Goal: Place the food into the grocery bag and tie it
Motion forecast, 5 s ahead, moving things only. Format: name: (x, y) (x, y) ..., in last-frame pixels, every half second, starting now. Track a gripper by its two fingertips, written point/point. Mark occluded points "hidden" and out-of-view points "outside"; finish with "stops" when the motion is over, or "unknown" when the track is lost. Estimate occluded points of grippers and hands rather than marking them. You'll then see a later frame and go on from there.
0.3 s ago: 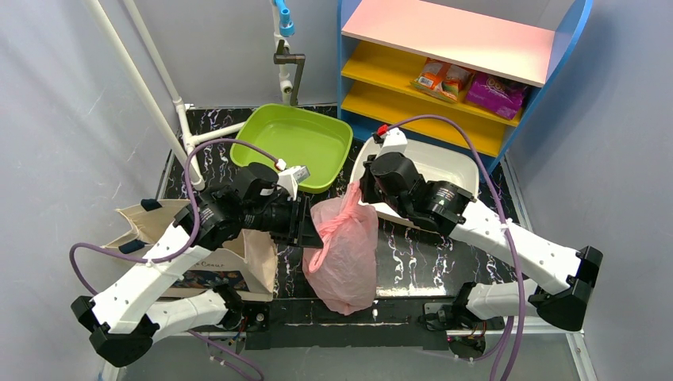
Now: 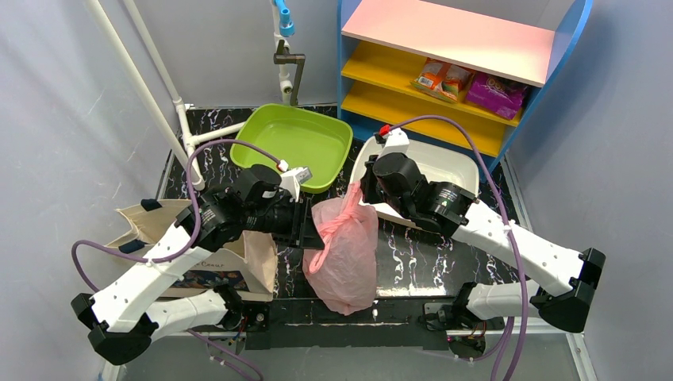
pink plastic grocery bag: (341, 253) (341, 253) (342, 253) (343, 253) (347, 245) (363, 245) (363, 250) stops
beige printed tote bag: (202, 251) (202, 251) (202, 251) (202, 251) (202, 251) (202, 251) (202, 251) (202, 251) (202, 251) (210, 247) (242, 238)
robot's left gripper: (319, 245)/(324, 246) (324, 249)/(327, 249) (327, 253)/(327, 253) (323, 248)/(323, 248) (309, 248)/(309, 248) (277, 263)/(277, 263) (274, 253)/(280, 257) (253, 215)/(286, 226) (233, 231)/(260, 236) (263, 230)/(263, 230) (313, 208)/(313, 208)
robot's right gripper: (360, 182)/(360, 182) (361, 183)/(361, 183) (361, 183)/(361, 183) (367, 182)/(367, 182) (391, 176)/(391, 176) (417, 197)/(417, 197) (411, 195)/(414, 196) (410, 171)/(431, 180) (411, 172)/(433, 180) (419, 179)/(442, 186) (426, 173)/(453, 180)

